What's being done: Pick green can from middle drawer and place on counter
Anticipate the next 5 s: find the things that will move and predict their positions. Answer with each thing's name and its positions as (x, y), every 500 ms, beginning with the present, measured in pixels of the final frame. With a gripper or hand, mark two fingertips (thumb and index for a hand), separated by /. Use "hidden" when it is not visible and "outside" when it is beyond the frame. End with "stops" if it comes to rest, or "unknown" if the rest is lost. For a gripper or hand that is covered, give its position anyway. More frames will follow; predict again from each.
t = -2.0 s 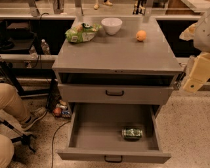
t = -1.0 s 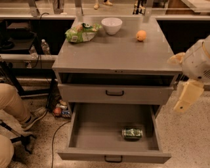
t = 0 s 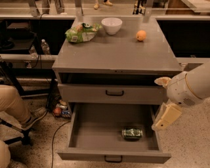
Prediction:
robot gripper: (155, 81)/(153, 129) (148, 85)/(145, 130) (140, 91)/(135, 132) (135, 95)/(129, 133) (133, 97)/(127, 135) (131, 99)/(126, 136) (129, 102)/(125, 138) (128, 105)/(123, 139) (126, 107)/(122, 139) (126, 109)/(122, 141) (128, 111)/(125, 142)

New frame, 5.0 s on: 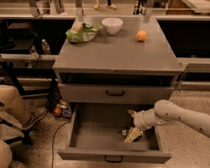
green can: (132, 133) (132, 133) (132, 133) (132, 133) (132, 133) (130, 135) (129, 133) (131, 130) (134, 126) (141, 119) (144, 112)
robot gripper: (128, 111)/(125, 142) (131, 113)/(130, 142) (134, 116)/(134, 144) (136, 120)/(136, 146) (135, 124)/(135, 146) (131, 128)/(131, 141) (130, 127)/(130, 139) (132, 123)/(133, 137) (134, 119)/(136, 134) (141, 112)/(143, 127) (145, 104)/(146, 119)
human hand: outside (8, 82)/(12, 89) (9, 84)/(9, 87) (8, 86)/(6, 87) (2, 83)/(6, 87) (0, 83)/(2, 87) outside outside outside outside outside

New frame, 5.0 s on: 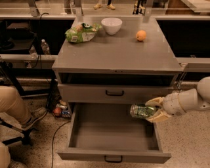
green can: (144, 112) (150, 107) (155, 96) (158, 89) (159, 84) (160, 74) (162, 57) (157, 52) (152, 46) (148, 43) (146, 45)
robot gripper: (145, 104)/(146, 119) (151, 99)/(152, 115) (157, 88)/(157, 105) (160, 81)/(159, 97) (162, 76)/(160, 92) (164, 66)/(161, 82) (167, 51)/(162, 65) (161, 47)/(156, 59) (155, 42)/(151, 52) (151, 40)/(146, 49) (149, 42)/(144, 50)

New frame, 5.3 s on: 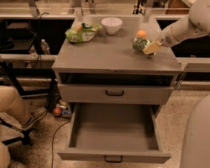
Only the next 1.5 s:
robot gripper: (148, 43)/(143, 51) (146, 44)/(141, 53) (147, 42)/(140, 55) (148, 39)/(140, 58)

